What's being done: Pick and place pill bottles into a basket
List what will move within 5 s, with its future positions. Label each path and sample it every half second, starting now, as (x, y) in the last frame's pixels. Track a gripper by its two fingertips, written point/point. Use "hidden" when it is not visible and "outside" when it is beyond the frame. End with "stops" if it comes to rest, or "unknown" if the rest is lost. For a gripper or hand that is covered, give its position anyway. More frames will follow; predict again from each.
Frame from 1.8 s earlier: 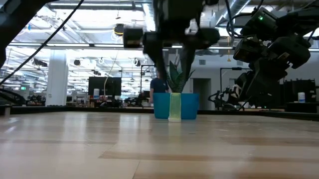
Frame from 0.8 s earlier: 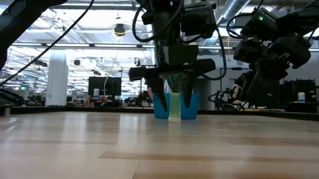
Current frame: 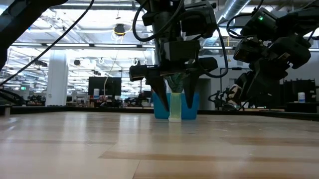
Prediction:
yellow translucent pill bottle: (175, 107) (175, 107) (175, 107) (175, 107) (175, 103) (175, 97) (177, 76) (178, 58) (178, 62) (177, 73) hidden
robot's left gripper: (188, 108)/(168, 112) (188, 108)/(168, 111) (183, 109)/(173, 111) (183, 109)/(174, 110) (183, 108)/(174, 110) (184, 104)/(175, 106) (183, 80)/(174, 82) (190, 51)/(184, 52) (180, 64)/(177, 64) (185, 80)/(182, 80) (181, 101)/(178, 101)

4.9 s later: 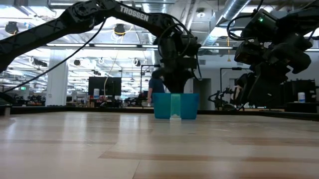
robot's left gripper: (182, 100)/(179, 100) (180, 103)/(178, 103) (171, 104)/(168, 103) (172, 85)/(168, 85) (180, 79)/(171, 79) (170, 95)/(156, 95) (182, 95)/(167, 97) (183, 96)/(171, 98) (183, 98)/(171, 99) (176, 107)/(164, 108) (177, 106)/(165, 108)

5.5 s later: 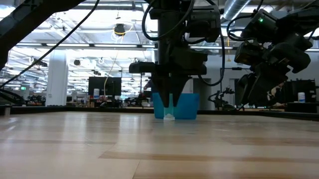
teal translucent pill bottle: (169, 107) (157, 101) (163, 70) (166, 65) (166, 80) (168, 91) hidden hidden hidden hidden hidden
robot's left gripper: (171, 107)/(166, 107) (159, 101)/(152, 101) (167, 65)/(162, 66) (169, 67)/(165, 67) (168, 79)/(165, 80) (169, 89)/(166, 90) (169, 92)/(166, 93) stops

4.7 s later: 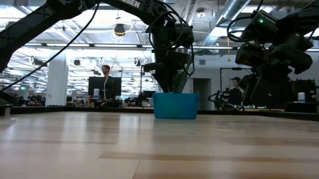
robot's left gripper: (169, 92)/(166, 93) (168, 93)/(165, 94) (167, 93)/(164, 94) (168, 93)/(165, 94) (169, 93)/(165, 94) (169, 91)/(166, 93) (166, 66)/(163, 66) outside outside outside (113, 41)/(108, 32)
robot's right gripper: (251, 102)/(244, 105) (251, 102)/(244, 105) (252, 102)/(245, 106) (252, 102)/(245, 106) (252, 102)/(245, 106) (252, 102)/(245, 106) (252, 102)/(245, 106) (229, 68)/(221, 73) outside outside outside/(284, 12)

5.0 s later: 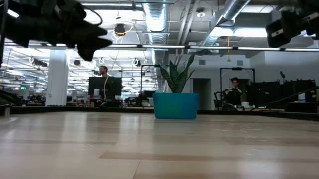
robot's left gripper: (113, 41)/(108, 32) (96, 29)/(89, 19) (86, 40)/(81, 31) (87, 44)/(82, 38) (86, 46)/(82, 40) stops
robot's right gripper: outside/(284, 12) (307, 0)/(285, 12) (305, 15)/(284, 25) (286, 30)/(270, 38) stops

